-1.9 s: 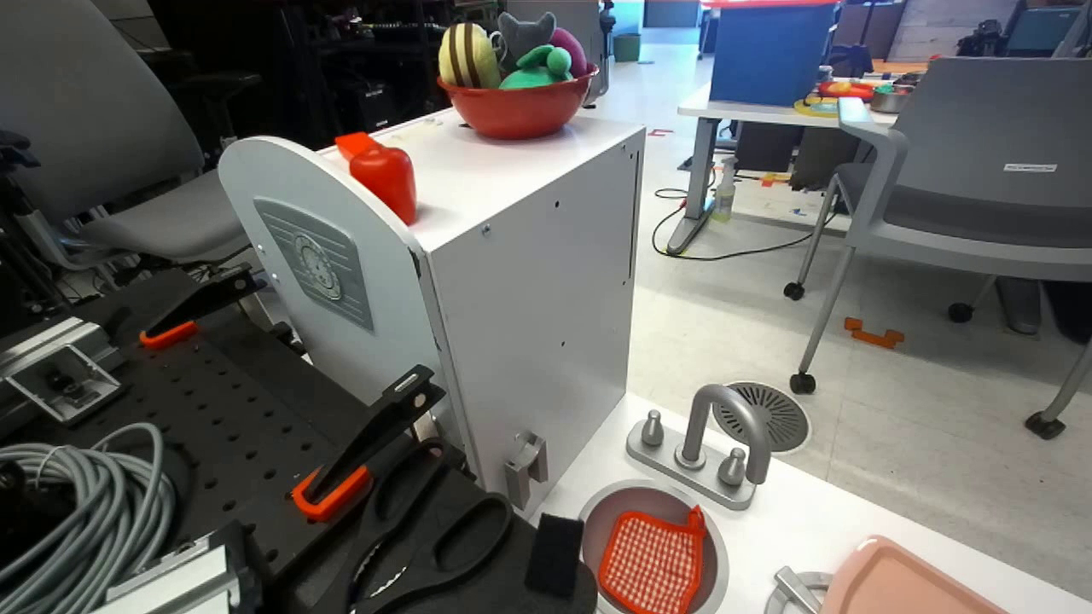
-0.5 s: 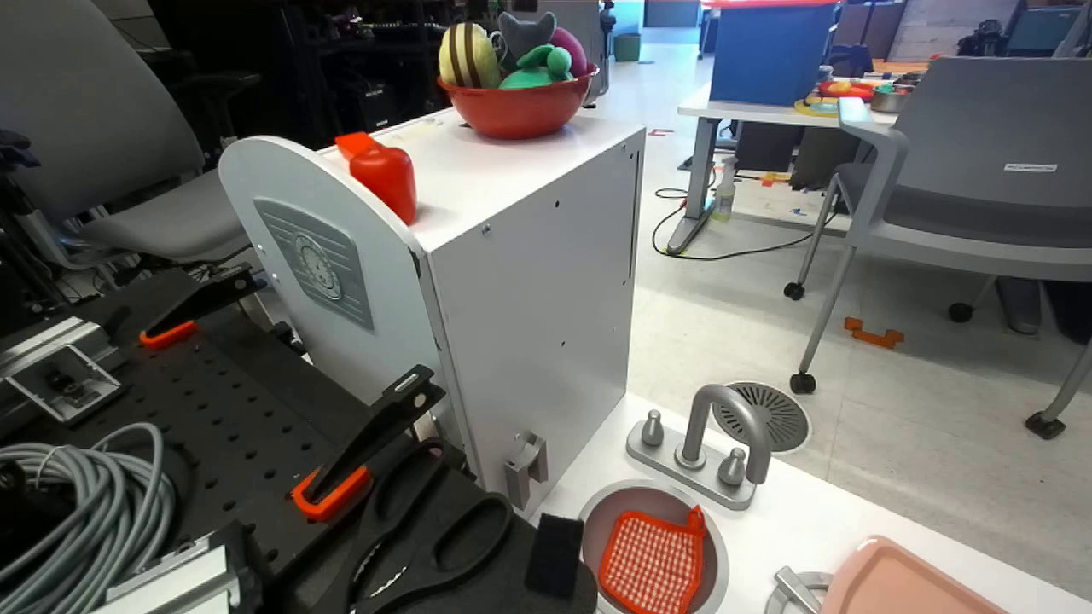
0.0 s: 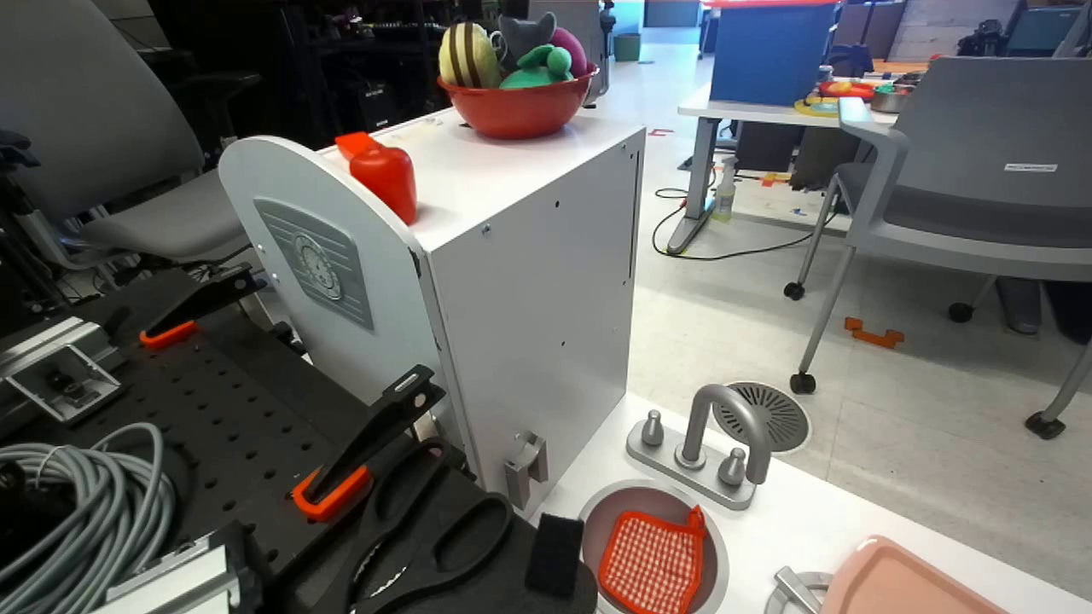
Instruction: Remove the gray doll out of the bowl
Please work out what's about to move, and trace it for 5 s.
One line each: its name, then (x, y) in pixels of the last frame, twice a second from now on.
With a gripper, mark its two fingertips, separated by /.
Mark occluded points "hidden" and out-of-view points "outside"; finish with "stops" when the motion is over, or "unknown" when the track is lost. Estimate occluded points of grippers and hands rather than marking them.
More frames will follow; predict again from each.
robot gripper: (515, 19)/(464, 10) (528, 19)/(477, 10) (533, 26)/(484, 18) (523, 35)/(495, 30) (520, 35)/(500, 31) (524, 32)/(495, 27) outside outside outside outside (544, 9)/(491, 2)

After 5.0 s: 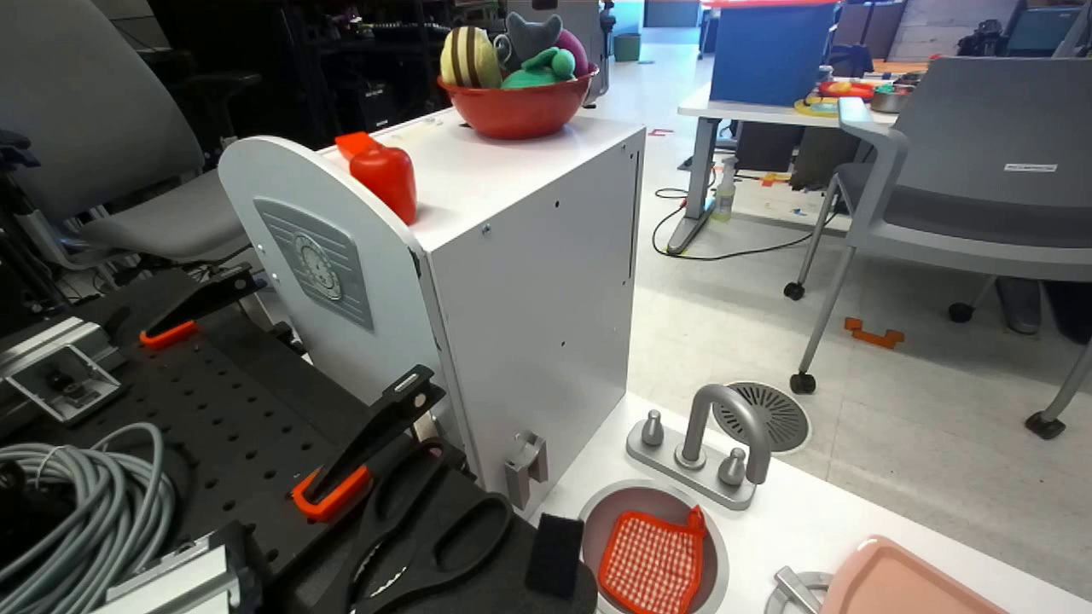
gray plush doll: (529, 44) (529, 44) (529, 43) (530, 40) hidden hidden hidden hidden (357, 128) (359, 154) (362, 174)
red bell pepper: (382, 184) (382, 184) (382, 184) (382, 184) (382, 184) (382, 184) (382, 184) (382, 184) (382, 184) (399, 188) (411, 191)
robot gripper: (544, 9)/(491, 2) (535, 23)/(488, 15) (531, 33)/(498, 26) (527, 30)/(511, 26) outside outside outside outside outside outside outside

